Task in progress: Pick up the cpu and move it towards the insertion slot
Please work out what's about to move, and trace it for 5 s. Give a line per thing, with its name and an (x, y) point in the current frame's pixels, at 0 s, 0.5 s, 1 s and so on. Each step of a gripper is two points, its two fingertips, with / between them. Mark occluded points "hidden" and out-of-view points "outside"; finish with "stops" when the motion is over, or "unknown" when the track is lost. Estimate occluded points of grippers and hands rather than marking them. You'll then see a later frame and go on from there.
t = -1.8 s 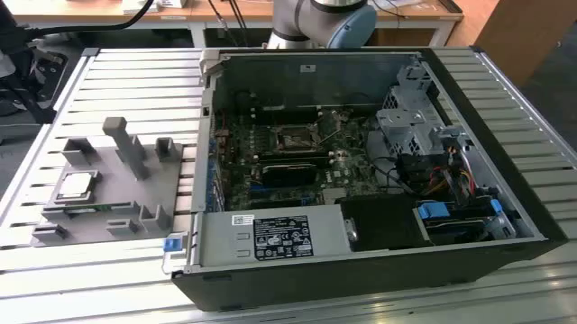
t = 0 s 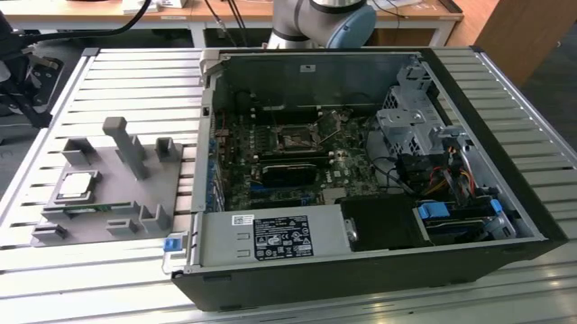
black robot gripper: (42, 126)/(43, 104) (39, 130)/(36, 109) (38, 133)/(28, 117) (40, 136)/(22, 126) (48, 138)/(20, 135) (57, 140)/(16, 142) (65, 142)/(9, 145) (69, 144)/(9, 148) (72, 147)/(10, 151) (74, 150)/(11, 154) (77, 153)/(13, 157)

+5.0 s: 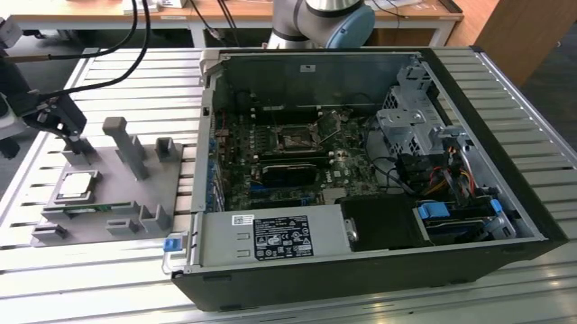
black robot gripper: (77, 153)/(13, 157) (79, 155)/(15, 160) (81, 158)/(17, 162) (83, 161)/(19, 164) (85, 163)/(22, 167) (87, 165)/(25, 169) (88, 167)/(27, 171) (90, 169)/(29, 173) (92, 171)/(32, 176) (94, 173)/(34, 178) (95, 175)/(36, 180)

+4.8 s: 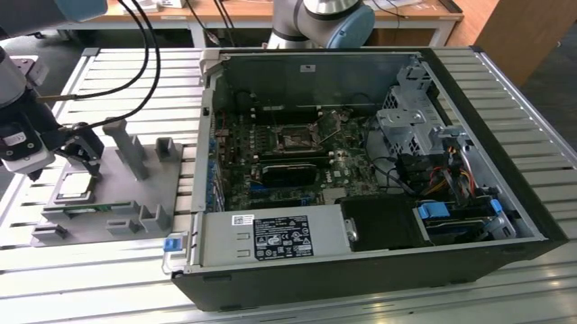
black robot gripper: (95, 175)/(35, 179) (96, 176)/(37, 181) (96, 177)/(38, 182) (97, 179)/(39, 183) (97, 180)/(43, 185) (97, 182)/(48, 186) (96, 183)/(50, 187) (95, 184)/(52, 188) (94, 184)/(53, 188) stops

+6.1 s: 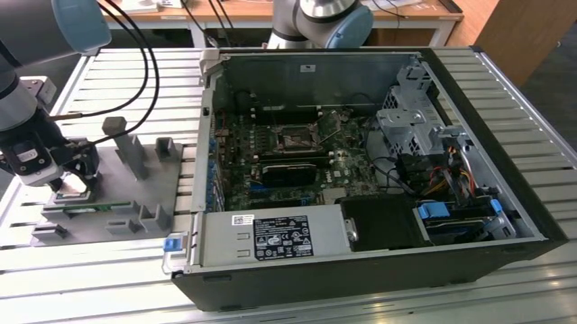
silver square CPU: (76, 184) (75, 184) (74, 184) (73, 182) (70, 179) (68, 178) (67, 176) (65, 175) (63, 173) stops
black robot gripper: (92, 185)/(59, 189) (92, 185)/(58, 189) (91, 185)/(58, 189) (90, 184)/(57, 188) (88, 182)/(54, 186) (86, 180)/(53, 184) (85, 179)/(51, 184) (83, 178)/(50, 182) (82, 176)/(48, 181) stops

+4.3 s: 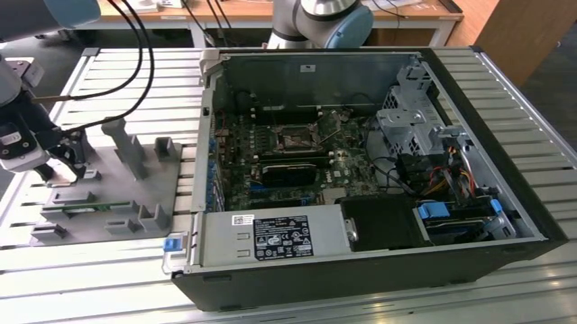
silver square CPU: (62, 172) (60, 170) (60, 169) (59, 168) (57, 167) (57, 167) (56, 166) (55, 164) stops
black robot gripper: (81, 176)/(47, 180) (79, 175)/(45, 178) (78, 173)/(44, 178) (77, 173)/(43, 176) (76, 172)/(42, 175) (76, 171)/(41, 174) (75, 170)/(41, 173) (74, 169)/(39, 172) stops

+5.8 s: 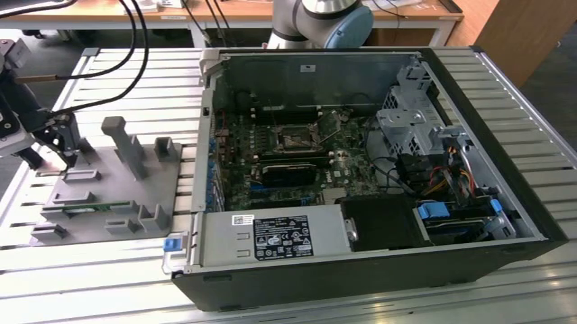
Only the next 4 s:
silver square CPU: (51, 161) (50, 160) (49, 159) (49, 157) (47, 156) (46, 155) stops
black robot gripper: (71, 166)/(36, 168) (71, 164)/(35, 167) (70, 163)/(34, 165) (68, 162)/(32, 164) (68, 161)/(32, 163) (67, 159)/(31, 162) stops

